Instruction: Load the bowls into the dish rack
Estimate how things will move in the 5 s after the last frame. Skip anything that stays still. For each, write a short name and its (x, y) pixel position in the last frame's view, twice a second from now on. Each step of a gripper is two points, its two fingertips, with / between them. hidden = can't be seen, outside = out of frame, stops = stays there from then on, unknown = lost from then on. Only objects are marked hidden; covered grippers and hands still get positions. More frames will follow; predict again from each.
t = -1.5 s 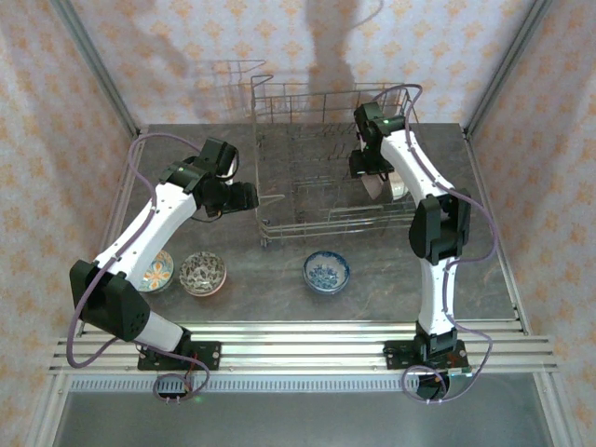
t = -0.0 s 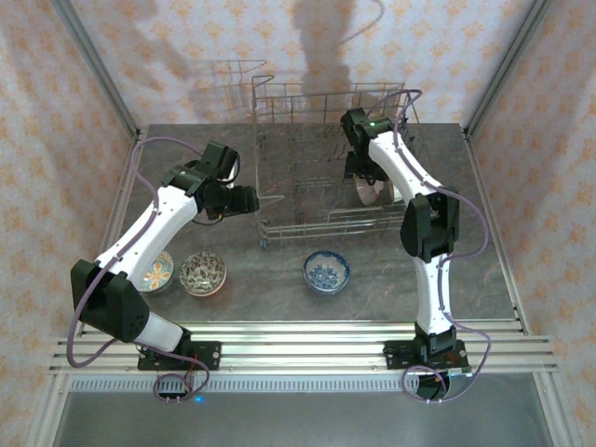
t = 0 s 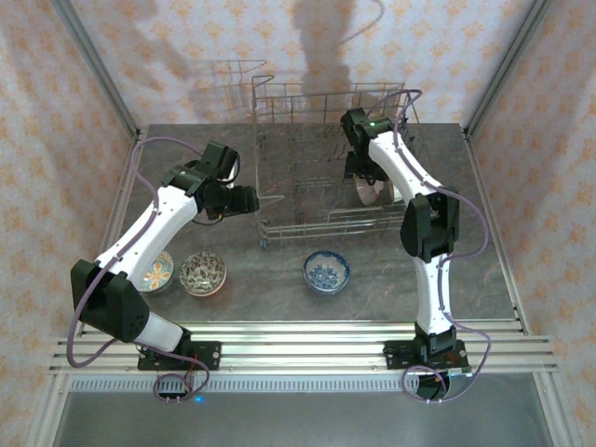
robot's left gripper: (228, 210)/(252, 206) (227, 210)/(252, 205) (227, 208)/(252, 205) (244, 230)/(267, 229) (267, 244)/(287, 244) (262, 226)/(283, 224) (278, 253)/(301, 254) (290, 271)/(311, 272) (300, 273)/(315, 273) (306, 272)/(315, 273) (309, 272)/(311, 272)
robot's right gripper: (357, 176)/(378, 178) (357, 170)/(385, 171) (364, 156)/(394, 158) (370, 172)/(401, 171) (373, 184)/(406, 182) (378, 186)/(411, 184) (384, 185)/(418, 184) (390, 197)/(423, 197) (390, 200)/(424, 200) stops

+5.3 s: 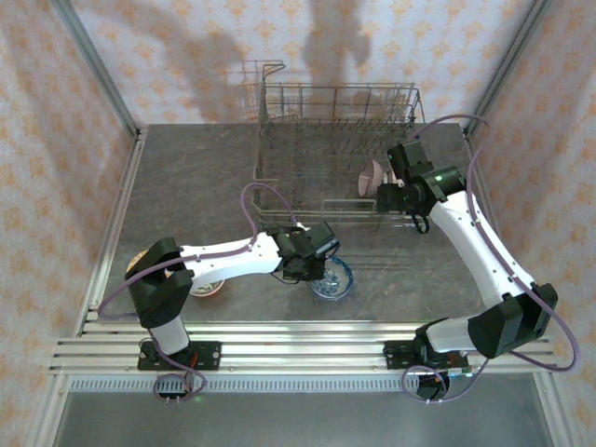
blue and white floral bowl: (331, 277) (332, 262) (335, 242) (338, 218) (340, 211) (341, 210) (345, 202) (347, 197) hidden hidden (383, 145)
robot's left gripper: (310, 271)/(311, 271) (311, 261)/(311, 261) (317, 227)/(317, 227) (314, 211)/(314, 211) (317, 205)/(317, 205) (318, 204)/(318, 204) (319, 202)/(324, 202) (278, 173)/(303, 172) (205, 175)/(226, 167) (222, 199)/(241, 192) (237, 207)/(255, 202)
robot's right gripper: (388, 202)/(421, 202) (380, 205)/(412, 205) (371, 202)/(399, 202) (364, 196)/(388, 196) (359, 208)/(373, 208) (356, 209)/(364, 209) (363, 209)/(363, 209) (371, 181)/(371, 181) (375, 151)/(375, 151) (384, 151)/(384, 151) (392, 146)/(392, 146)

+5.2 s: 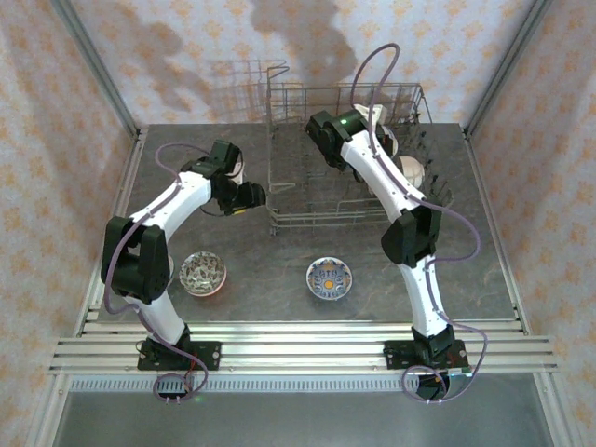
blue and white floral bowl: (383, 145) (384, 150) (387, 155) (382, 160) (379, 168) (377, 175) hidden hidden hidden hidden hidden
robot's left gripper: (245, 209)/(262, 204) (257, 213)/(273, 208) (249, 212)/(265, 206) (242, 207)/(259, 201) (241, 207)/(258, 200) (241, 207)/(257, 201) (234, 211)/(252, 204) (257, 244)/(278, 240) (284, 266)/(304, 265) (298, 277)/(315, 277) (306, 277)/(313, 276)
robot's right gripper: (392, 146)/(392, 146) (390, 150)/(390, 150) (392, 155)/(392, 155) (383, 155)/(383, 155) (377, 163)/(380, 162) (371, 173)/(378, 169) (365, 169)/(388, 160) (366, 180)/(397, 173) (370, 194)/(403, 190) stops

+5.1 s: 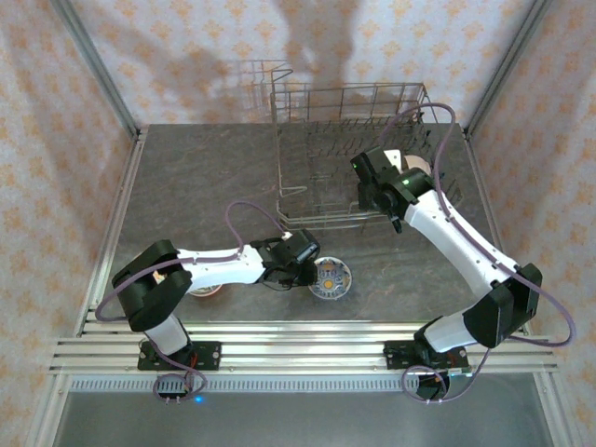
blue and yellow patterned bowl: (329, 278) (319, 276) (282, 250) (298, 221) (308, 206) (312, 202) (328, 178) (361, 148) (369, 148) (371, 152) (372, 156)
robot's left gripper: (308, 277)/(313, 276) (300, 272)/(301, 272) (260, 248)/(261, 248) (272, 211)/(273, 211) (288, 198)/(289, 199) (292, 196)/(293, 196) (276, 186)/(295, 186) (235, 180)/(251, 176) (254, 208)/(266, 204) (263, 211)/(275, 207) (271, 214)/(283, 211)
robot's right gripper: (373, 195)/(407, 193) (371, 196)/(405, 194) (360, 192)/(389, 189) (333, 190)/(355, 186) (328, 204)/(342, 201) (331, 204)/(334, 203) (349, 188)/(349, 188) (384, 152)/(384, 152) (377, 151)/(377, 151) (380, 153)/(380, 153) (380, 159)/(380, 159)

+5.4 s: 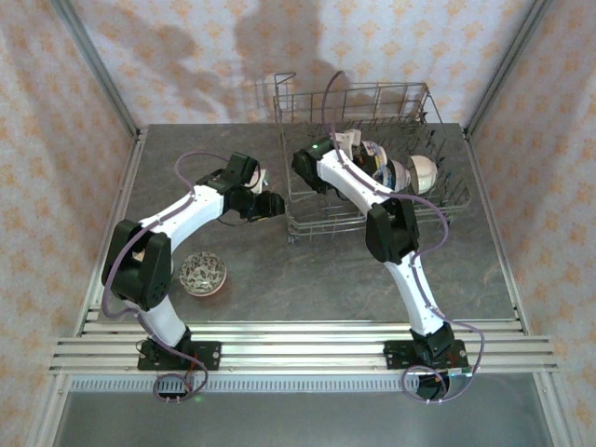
blue and yellow patterned bowl: (372, 160) (373, 166) (369, 172) (372, 179) (372, 179) (371, 179) stops
robot's left gripper: (270, 214)/(283, 211) (271, 215)/(283, 211) (270, 214)/(282, 211) (267, 214)/(278, 210) (261, 213)/(273, 209) (258, 209)/(270, 204) stops
robot's right gripper: (378, 162)/(378, 162) (379, 168)/(381, 167) (369, 176)/(378, 174) (364, 178)/(376, 175) (364, 178)/(384, 172) (353, 183)/(376, 176) (350, 180)/(370, 174) (353, 169)/(374, 165) (354, 169)/(370, 167) (364, 177)/(378, 178) (359, 175)/(382, 176)

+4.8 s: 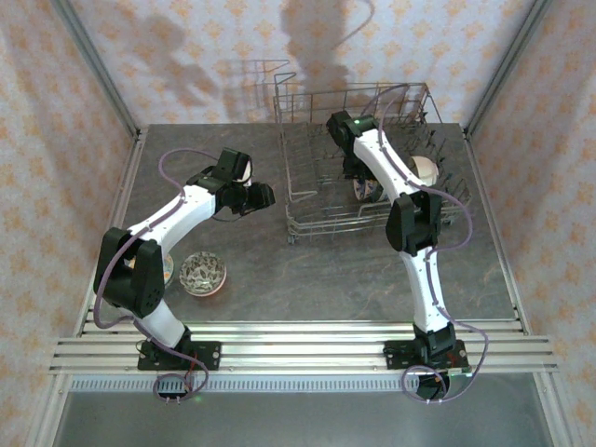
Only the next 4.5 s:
black leaf-patterned bowl: (202, 273) (202, 273) (202, 273) (202, 273) (202, 273) (202, 269) (203, 264) (204, 258) (205, 247) (215, 214)
red bowl with white interior: (204, 277) (204, 277) (204, 277) (204, 277) (204, 277) (204, 274) (204, 269) (205, 264) stops
robot's left gripper: (259, 205)/(271, 201) (251, 205)/(265, 200) (213, 218)/(230, 211) (179, 266)/(196, 254) (197, 261)/(213, 251) (207, 259)/(218, 252) (213, 257)/(216, 255) (218, 247)/(220, 246) (220, 233)/(220, 233) (220, 195)/(220, 195)
robot's right gripper: (361, 177)/(379, 178) (360, 163)/(389, 163) (363, 156)/(396, 154) (355, 180)/(385, 177) (353, 179)/(382, 177) (349, 179)/(378, 177) (348, 179)/(377, 177) (348, 179)/(376, 177) (345, 179)/(373, 177) (306, 167)/(330, 163)

